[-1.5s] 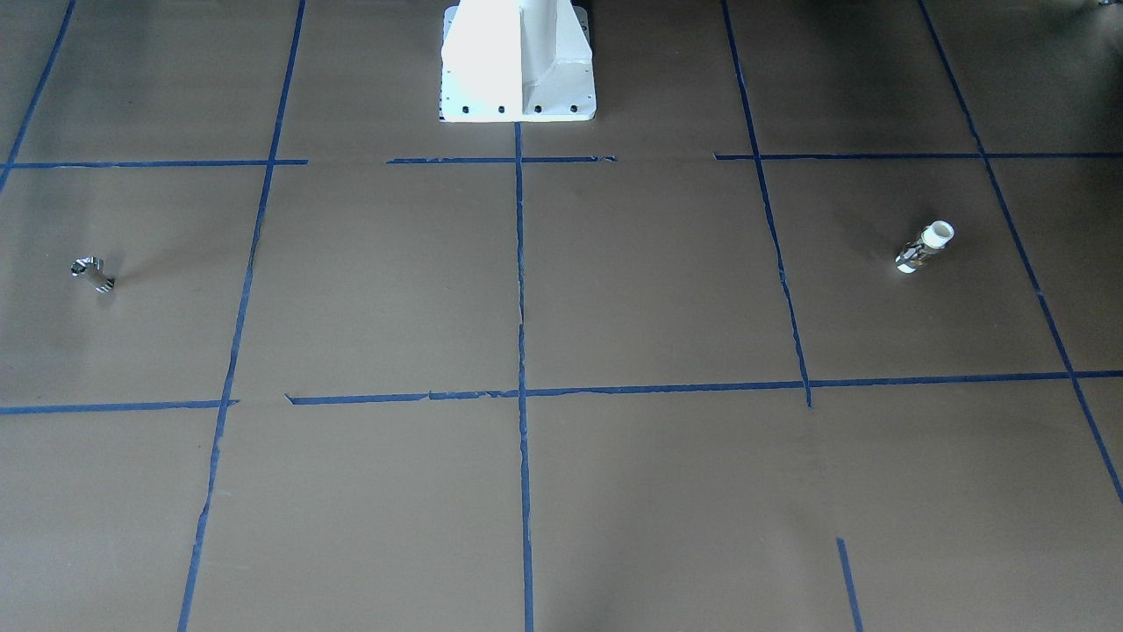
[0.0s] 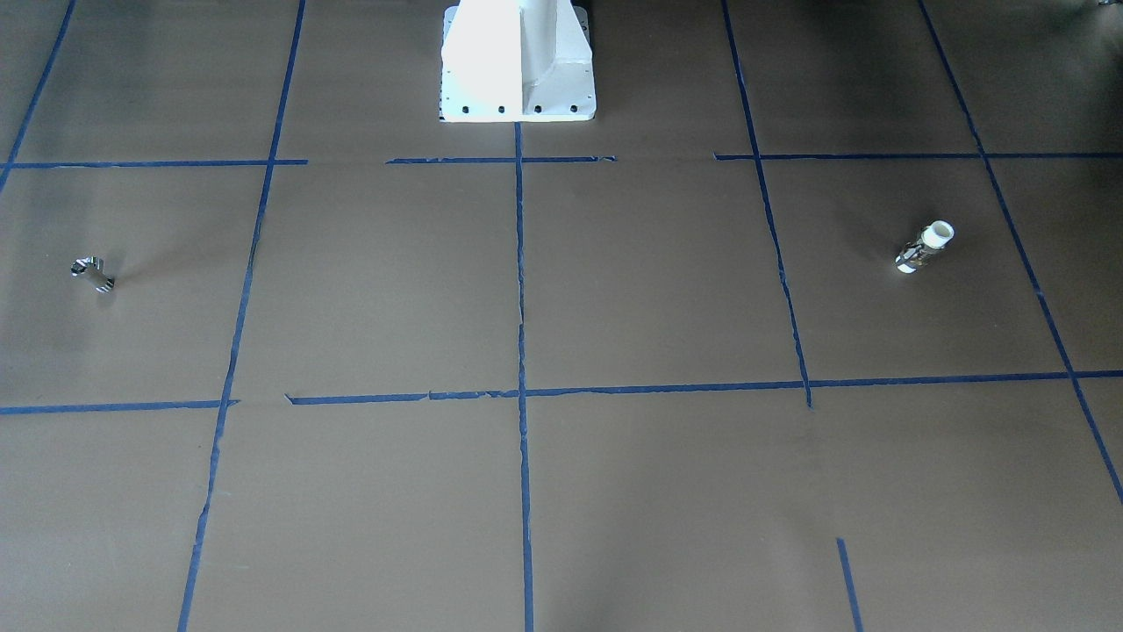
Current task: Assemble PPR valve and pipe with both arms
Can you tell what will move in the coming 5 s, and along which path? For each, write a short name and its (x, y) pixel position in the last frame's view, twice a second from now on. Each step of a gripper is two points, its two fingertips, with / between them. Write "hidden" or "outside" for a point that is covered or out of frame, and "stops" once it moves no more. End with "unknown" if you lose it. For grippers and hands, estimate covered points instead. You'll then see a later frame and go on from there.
robot's left gripper: outside outside outside outside/(1094, 191) (1048, 209)/(985, 203) (999, 218)/(938, 210) (986, 223)/(926, 217) (972, 229)/(913, 221) (965, 236)/(909, 228) (959, 238)/(911, 231) (943, 240)/(918, 236)

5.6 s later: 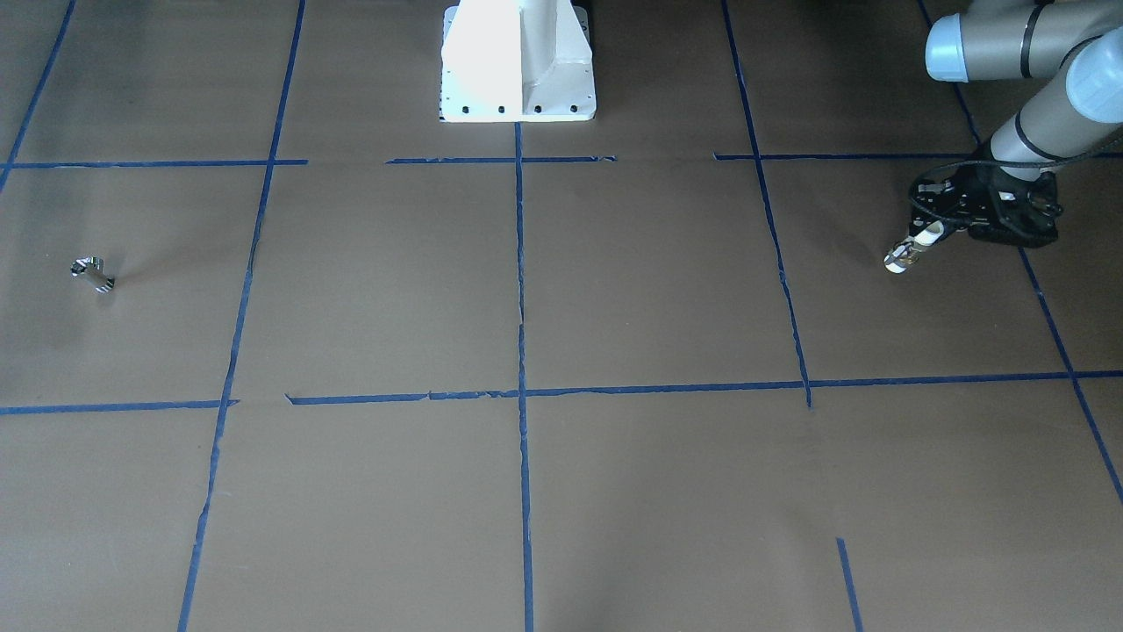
white and brass PPR valve: (914, 246) (764, 248) (615, 250) (550, 256) (535, 264) (520, 272) stops
robot's left gripper: (933, 238)/(910, 234) (801, 239)/(778, 238) (619, 227)/(595, 230) (541, 254)/(517, 258) (534, 257)/(510, 261) (534, 262)/(511, 265) (541, 261)/(500, 267) (547, 253)/(485, 261) (566, 237)/(501, 244) (642, 218)/(577, 220) (680, 208)/(616, 209)
robot's right gripper: outside outside outside outside outside outside outside outside outside (62, 232)/outside (106, 254)/(43, 262)

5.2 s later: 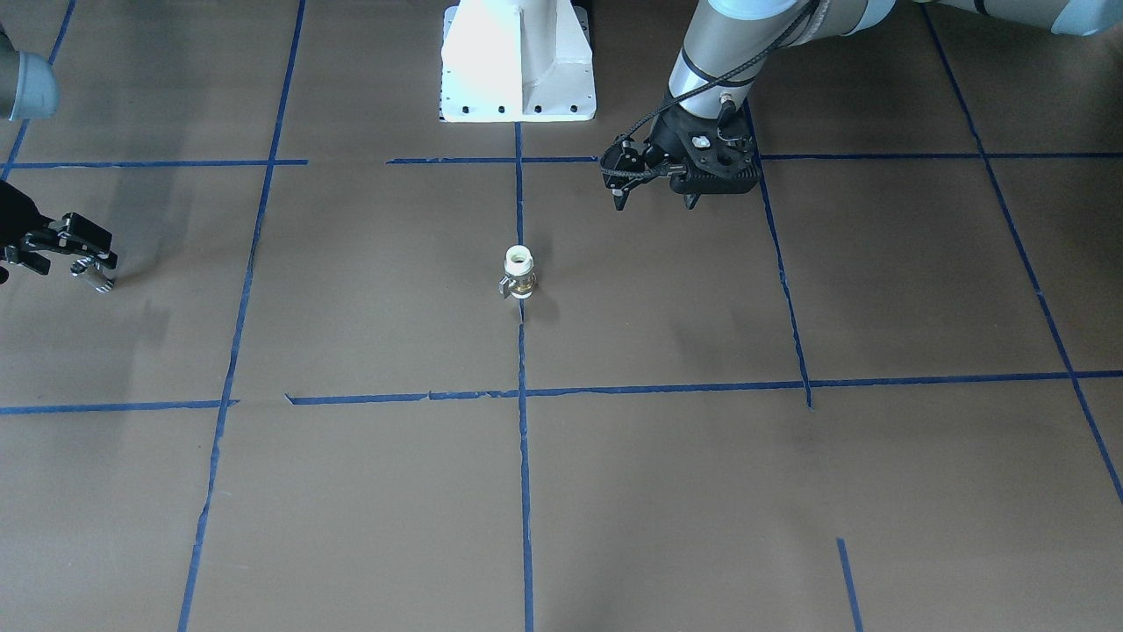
small chrome pipe fitting: (93, 272) (93, 272) (93, 272) (112, 256) (171, 240) (305, 245) (438, 249) (502, 247) (515, 241) stops
robot's left gripper: (683, 207)/(619, 208) (683, 207)/(619, 208) (684, 207)/(620, 209) (685, 206)/(621, 207) (712, 202)/(648, 202) (745, 204)/(681, 204) stops
robot's right gripper: (112, 262)/(50, 268) (112, 265)/(53, 269) (100, 269)/(76, 271) (103, 261)/(84, 263) (181, 228)/(160, 229) (369, 216)/(349, 215) (482, 237)/(462, 234) (515, 248)/(495, 244) (523, 236)/(503, 232) stops

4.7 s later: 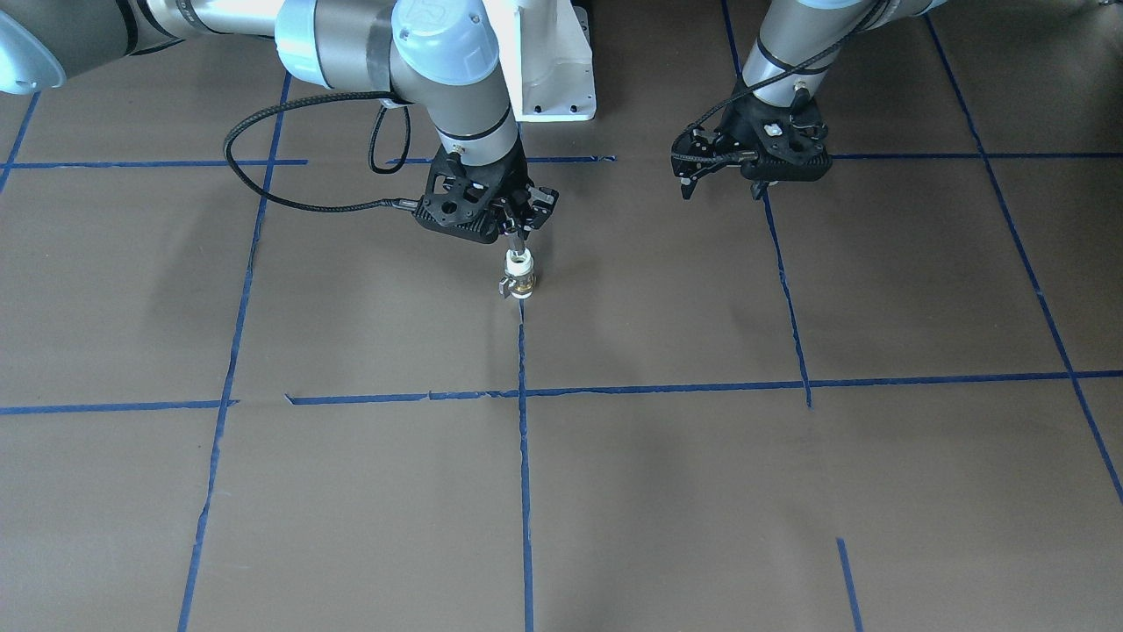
robot's left gripper: (749, 198)/(685, 197) (748, 198)/(685, 197) (748, 197)/(684, 196) (748, 197)/(684, 196) (748, 196)/(684, 196) (747, 194)/(683, 192) (756, 194)/(693, 193) (813, 209)/(747, 206) (933, 220)/(862, 210) (1106, 225)/(1032, 207) outside
robot's right gripper: (524, 233)/(505, 228) (523, 238)/(504, 233) (524, 238)/(504, 233) (525, 237)/(506, 232) (528, 240)/(501, 233) (537, 242)/(489, 229) (478, 234)/(415, 218) (321, 246)/(252, 238) (96, 256)/(17, 260) outside outside

